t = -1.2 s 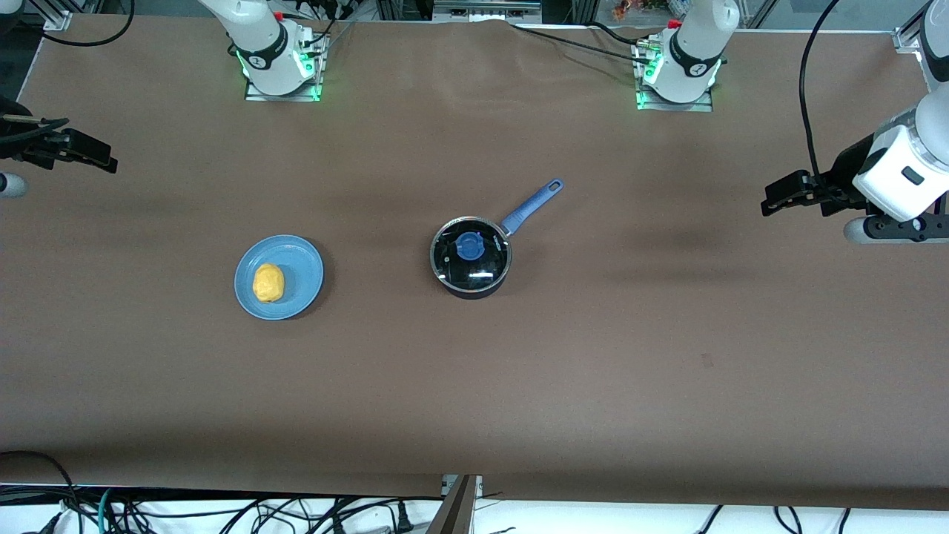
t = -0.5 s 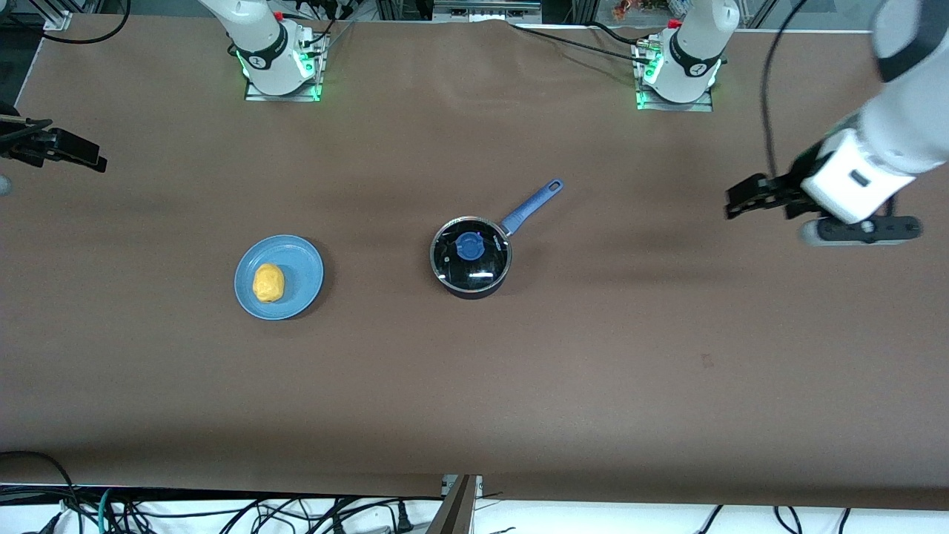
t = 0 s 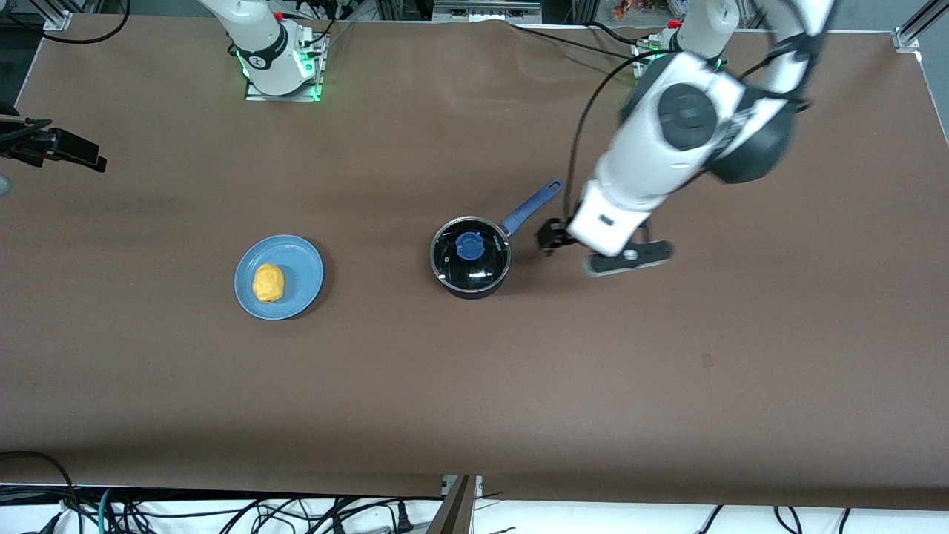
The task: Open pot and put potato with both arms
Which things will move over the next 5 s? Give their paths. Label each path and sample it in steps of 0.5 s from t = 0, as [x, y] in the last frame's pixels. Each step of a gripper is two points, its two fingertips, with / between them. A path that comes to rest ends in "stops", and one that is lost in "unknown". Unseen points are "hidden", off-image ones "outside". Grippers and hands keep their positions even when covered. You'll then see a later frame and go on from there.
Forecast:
glass lid with blue knob: [470, 255] [470, 255] [470, 255] [470, 255] [470, 255] [480, 262] [501, 273] [636, 304] [710, 317] [727, 311] [727, 311]
robot's left gripper: [546, 250]/[594, 242] [463, 255]/[507, 248] [452, 250]/[494, 246] [450, 248]/[492, 244] [454, 249]/[486, 246] [456, 250]/[483, 247] [486, 264]/[516, 261] [630, 296]/[660, 301] [708, 310]/[734, 319] [724, 304]/[749, 314] [720, 304]/[750, 315]

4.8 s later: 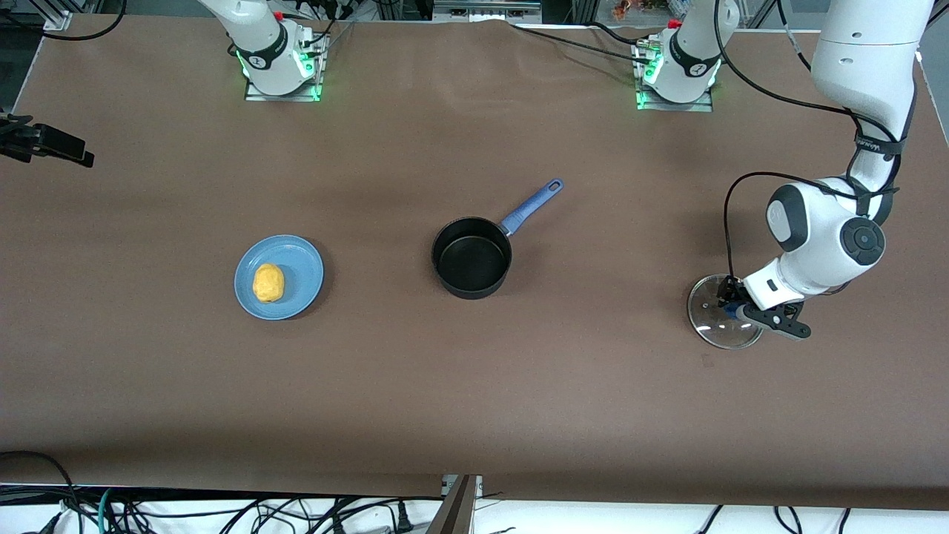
yellow potato: [268, 283] [268, 283] [268, 283] [268, 283] [268, 283] [280, 275] [295, 264] [408, 255] [464, 262] [472, 266] [476, 263]
robot's left gripper: [721, 304]/[747, 314] [720, 296]/[759, 310] [747, 264]/[794, 277] [779, 217]/[837, 226] [787, 207]/[845, 208] stops
robot's right gripper: [33, 156]/[90, 161] [65, 170]/[119, 173] [180, 234]/[227, 233] [224, 277]/[265, 276] [238, 281]/[277, 280] [253, 286]/[279, 285] [275, 264]/[302, 267] [401, 242]/[426, 254] [460, 260]/[480, 274] [459, 256]/[489, 275] [383, 242]/[421, 266]

